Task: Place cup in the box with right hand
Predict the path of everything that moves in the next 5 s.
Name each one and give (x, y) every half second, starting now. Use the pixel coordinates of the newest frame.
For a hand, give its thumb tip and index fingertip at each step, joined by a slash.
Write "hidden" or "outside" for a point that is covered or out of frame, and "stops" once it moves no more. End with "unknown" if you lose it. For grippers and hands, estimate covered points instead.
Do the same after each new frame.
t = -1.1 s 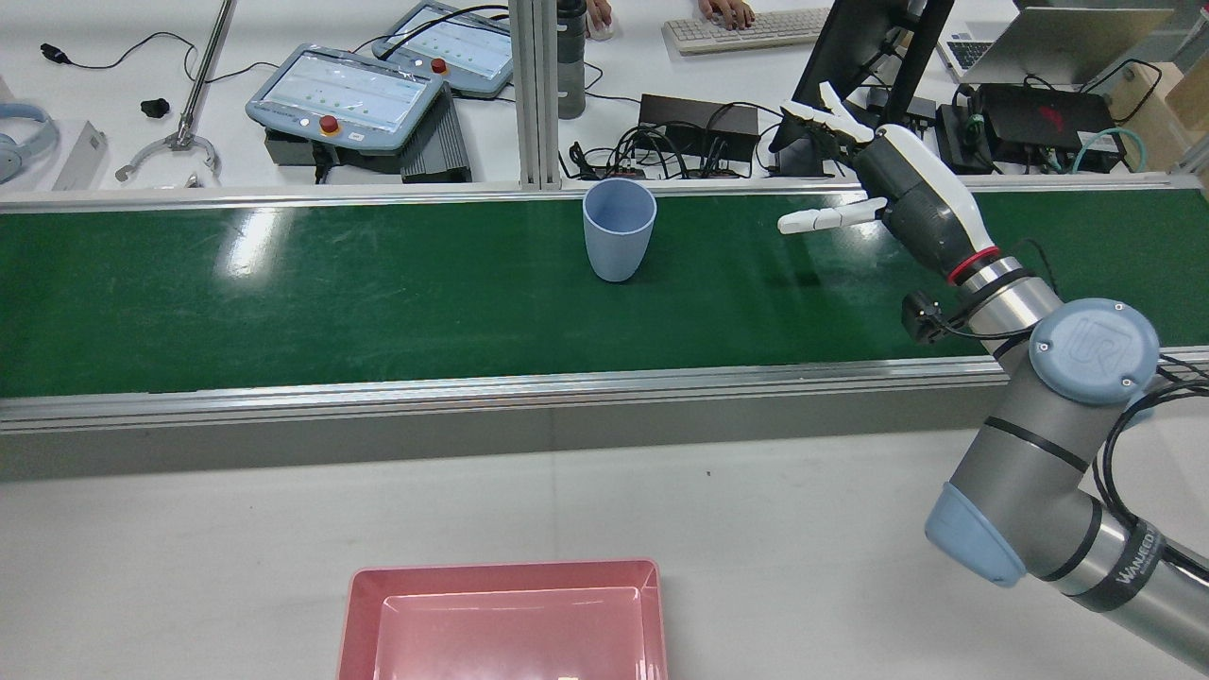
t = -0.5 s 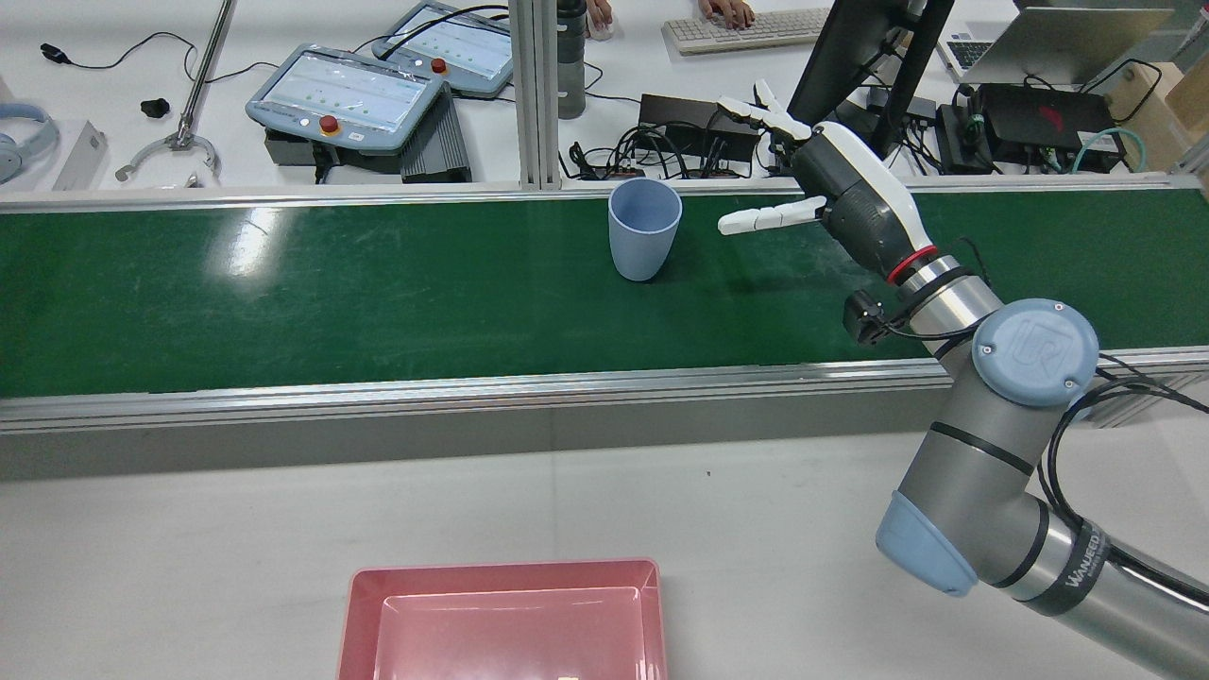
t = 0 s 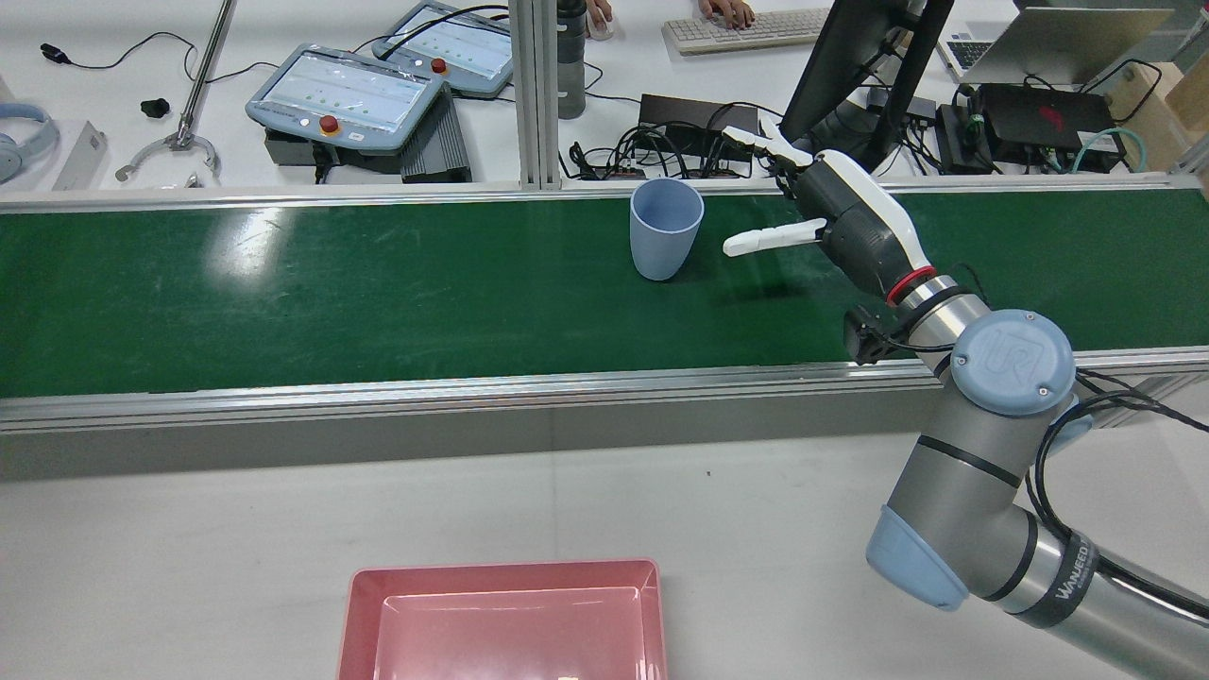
blue plastic cup: (665, 229) (686, 227) (706, 227) (724, 226) (741, 224) (739, 219) (700, 232) (641, 255) (552, 428) (531, 534) (522, 564)
white and black robot hand: (725, 247)/(725, 130) (716, 263)/(714, 148) (714, 268)/(712, 153) (711, 268)/(711, 154) (706, 264)/(709, 156) (708, 254)/(698, 170) (671, 276)/(645, 187) (610, 309)/(570, 203) (529, 489)/(466, 382) (514, 592)/(447, 490) (509, 616)/(446, 495)
human hand on the right: (707, 15)/(729, 26) (707, 15)/(729, 26) (707, 15)/(729, 26) (707, 15)/(729, 26) (707, 15)/(729, 26) (707, 15)/(729, 26) (730, 17)/(754, 28) (765, 20)/(793, 30) outside outside outside

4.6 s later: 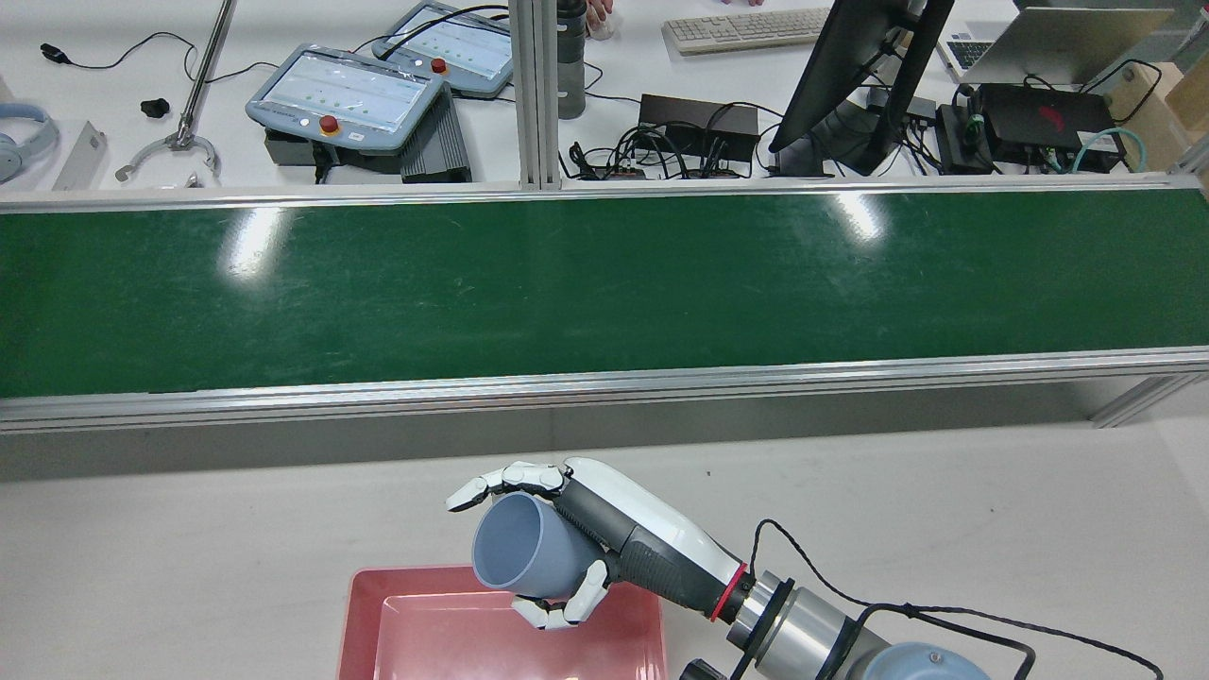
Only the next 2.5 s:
blue plastic cup: (533, 548) (520, 568) (507, 588) (496, 607) stops
white and black robot hand: (516, 604)/(450, 504) (507, 619)/(445, 492) (499, 633)/(440, 480) (505, 615)/(454, 439) (681, 290)/(667, 133) (952, 125)/(980, 4)

